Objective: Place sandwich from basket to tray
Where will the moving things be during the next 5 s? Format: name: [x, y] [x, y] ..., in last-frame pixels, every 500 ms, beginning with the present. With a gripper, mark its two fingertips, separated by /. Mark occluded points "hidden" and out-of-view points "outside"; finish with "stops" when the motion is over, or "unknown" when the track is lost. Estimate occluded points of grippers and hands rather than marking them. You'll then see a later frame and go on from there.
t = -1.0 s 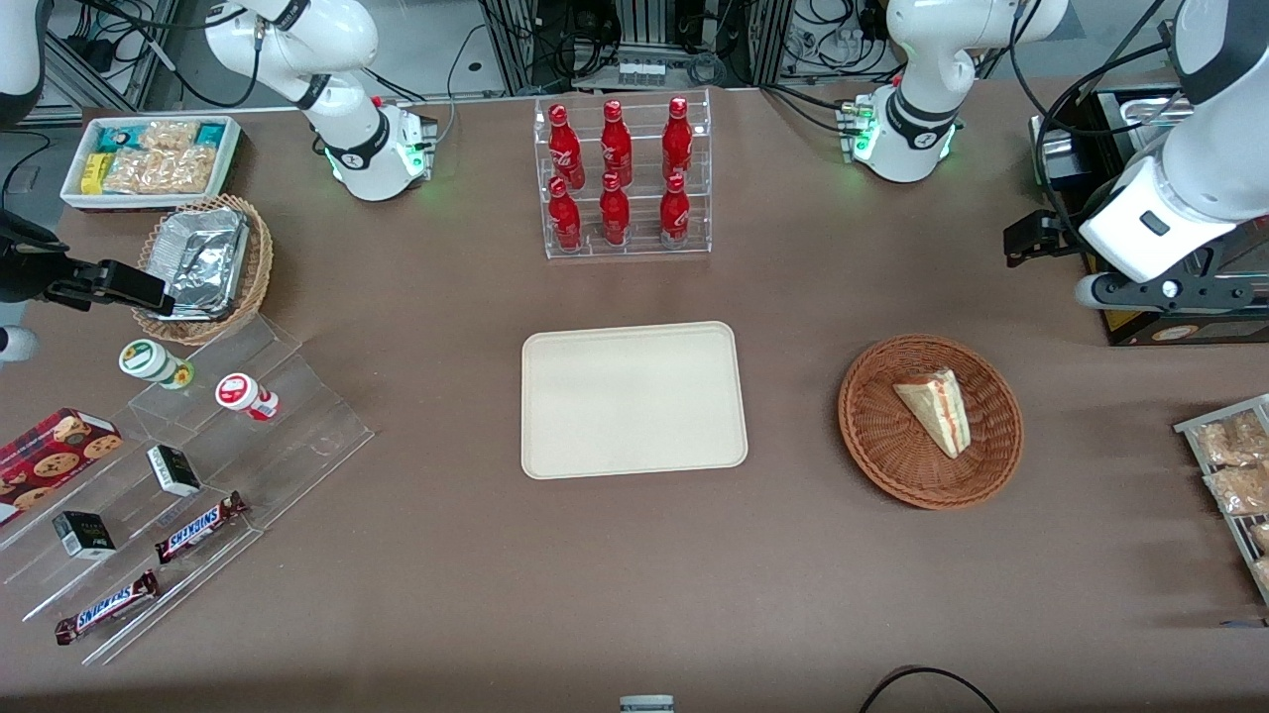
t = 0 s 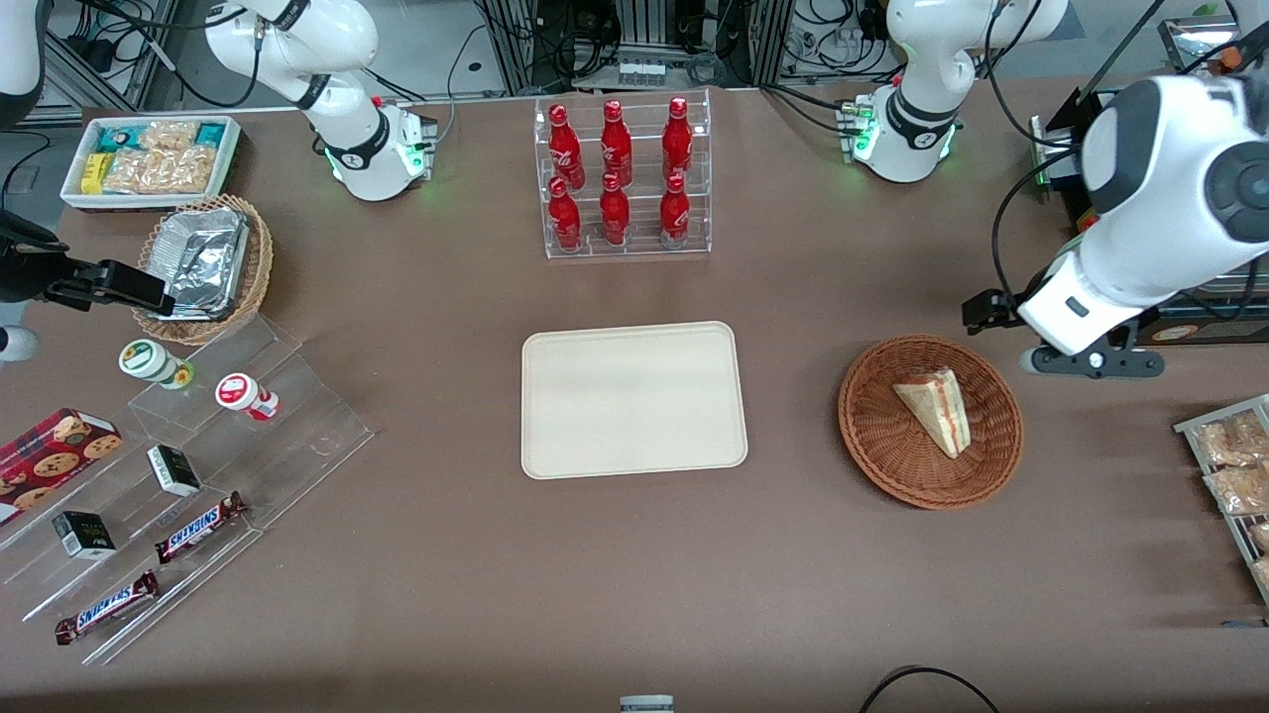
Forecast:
triangular sandwich: [936, 410] [936, 410] [936, 410] [936, 410] [936, 410] [939, 408] [944, 404] [883, 402] [779, 401] [676, 400] [641, 398]
gripper: [972, 328]/[1043, 331] [941, 358]/[1004, 360] [940, 379]/[993, 358] [933, 399]/[977, 370] [925, 407]/[967, 379] [928, 400]/[949, 384] [951, 386]/[959, 381] [896, 381]/[905, 378] [772, 374]/[781, 373] [678, 370]/[687, 369] [639, 374]/[647, 372]

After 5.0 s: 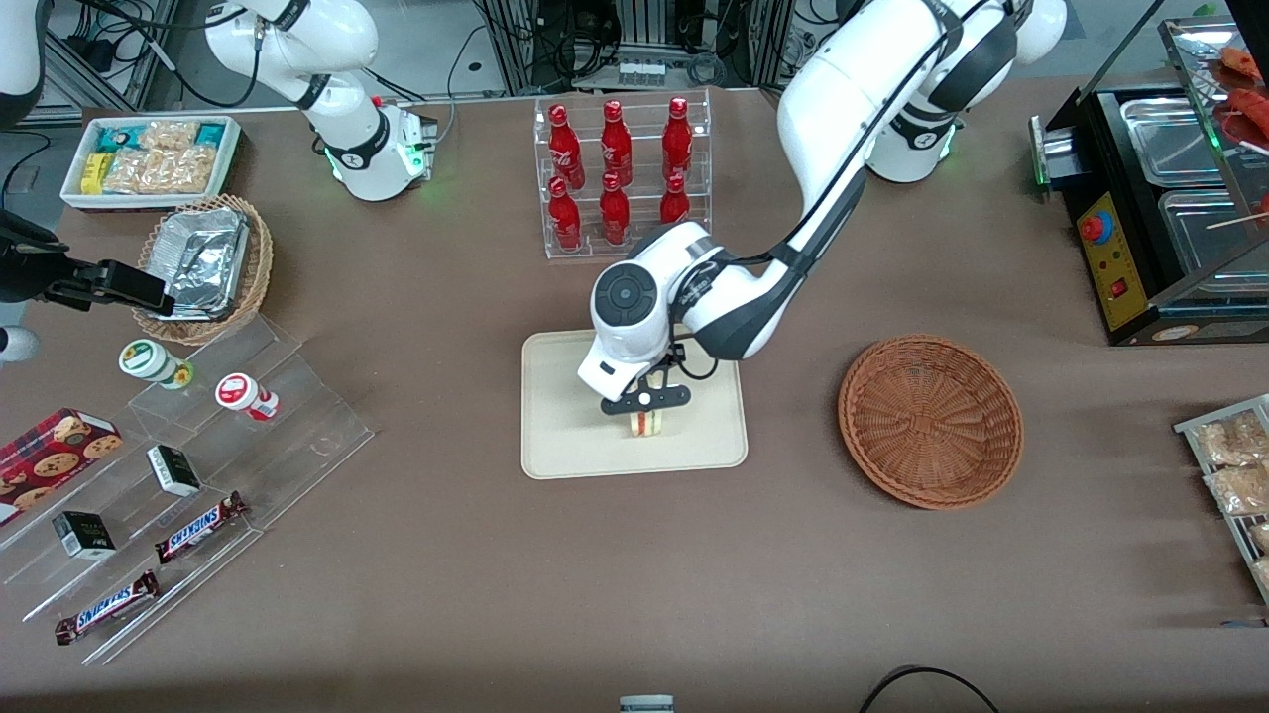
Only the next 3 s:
gripper: [640, 373]/[649, 372] [630, 378]/[638, 376] [618, 382]/[647, 376] [603, 377]/[659, 365] [659, 389]/[720, 379] [783, 375]/[849, 372] [898, 323]/[968, 328]

